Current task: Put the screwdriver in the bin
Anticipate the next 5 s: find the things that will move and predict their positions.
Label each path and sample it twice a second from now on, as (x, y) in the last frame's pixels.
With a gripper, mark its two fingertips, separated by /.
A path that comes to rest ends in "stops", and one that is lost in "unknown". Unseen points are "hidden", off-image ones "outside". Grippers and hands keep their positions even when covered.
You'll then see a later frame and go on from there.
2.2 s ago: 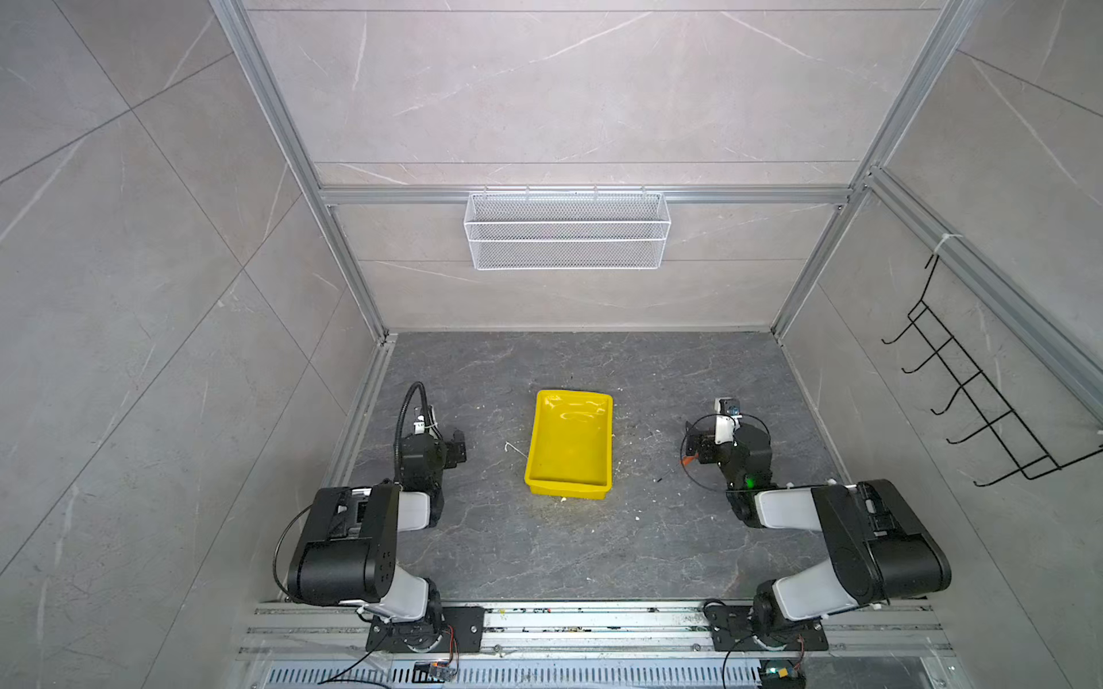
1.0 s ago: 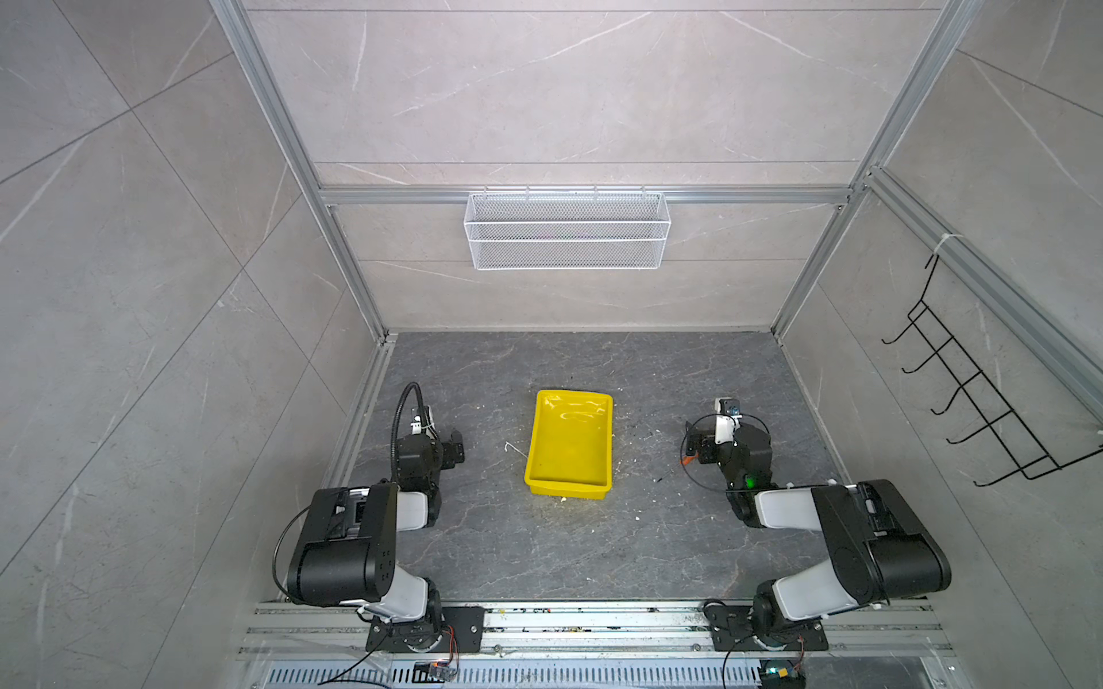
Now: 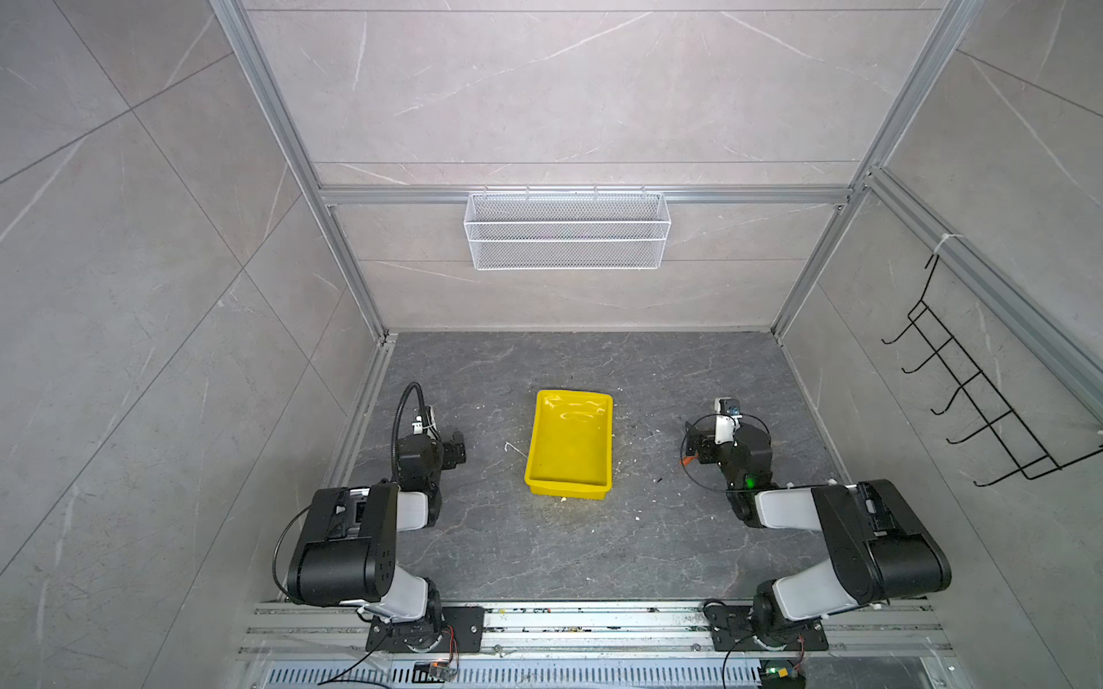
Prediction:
orange-handled screwdriver: (684, 460) (684, 460) (684, 460) (684, 460) (684, 460) (685, 460) (686, 462) (681, 458) (651, 448) (586, 448) (570, 449)
left gripper: (407, 432)/(457, 431) (426, 431)/(476, 431) (406, 442)/(456, 432) (383, 459)/(433, 432) (395, 461)/(450, 439) (403, 469)/(461, 456) (407, 474)/(464, 463) (403, 474)/(461, 463) stops
right gripper: (688, 424)/(736, 424) (674, 432)/(724, 431) (698, 425)/(747, 431) (692, 451)/(723, 464) (689, 446)/(713, 463) (690, 448)/(710, 463) (691, 450)/(707, 462) (685, 444)/(694, 450) (652, 433)/(661, 436) (584, 436)/(595, 438) (567, 437)/(577, 439)

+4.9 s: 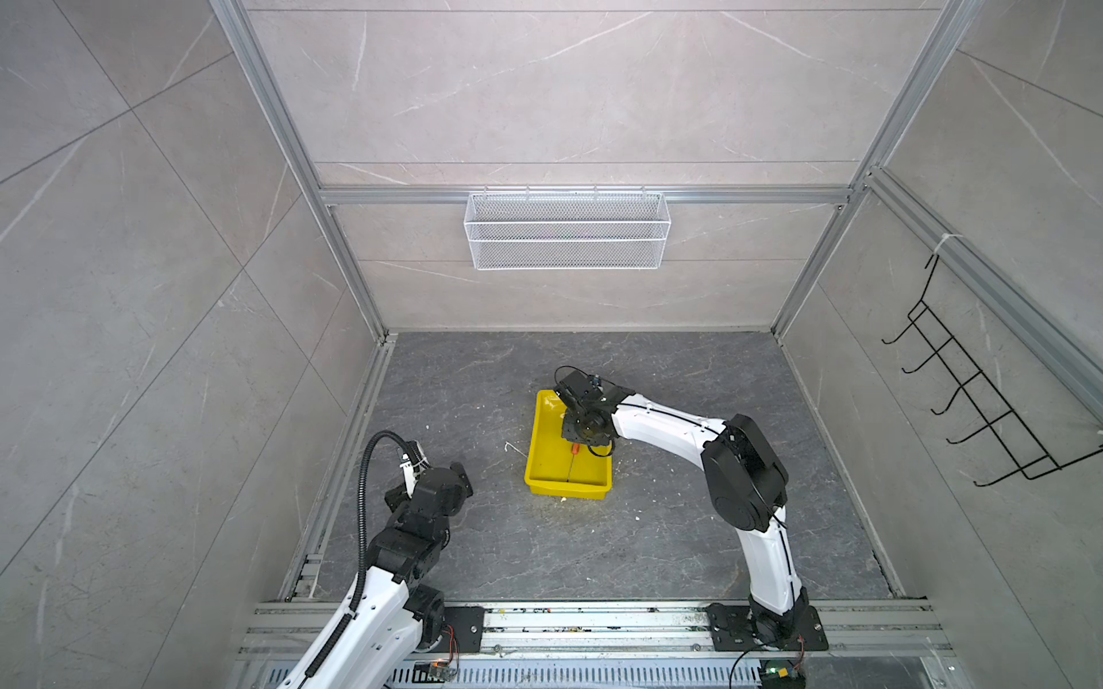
orange-handled screwdriver: (574, 450) (555, 445) stops
left gripper: (398, 477)/(457, 463) (398, 477)/(458, 465) (399, 477)/(459, 464) (403, 477)/(464, 465) (406, 475)/(466, 462) (406, 474)/(464, 462) (407, 474)/(466, 463) (411, 473)/(469, 463) (419, 470)/(474, 463) (426, 429)/(479, 429) (415, 426)/(466, 425)
right gripper: (570, 439)/(581, 441) (552, 429)/(568, 431) (551, 424)/(581, 427) (615, 423)/(647, 428) (687, 430)/(721, 439) (720, 438)/(764, 447) (726, 434)/(779, 440) (698, 425)/(751, 428) (688, 425)/(739, 425) stops

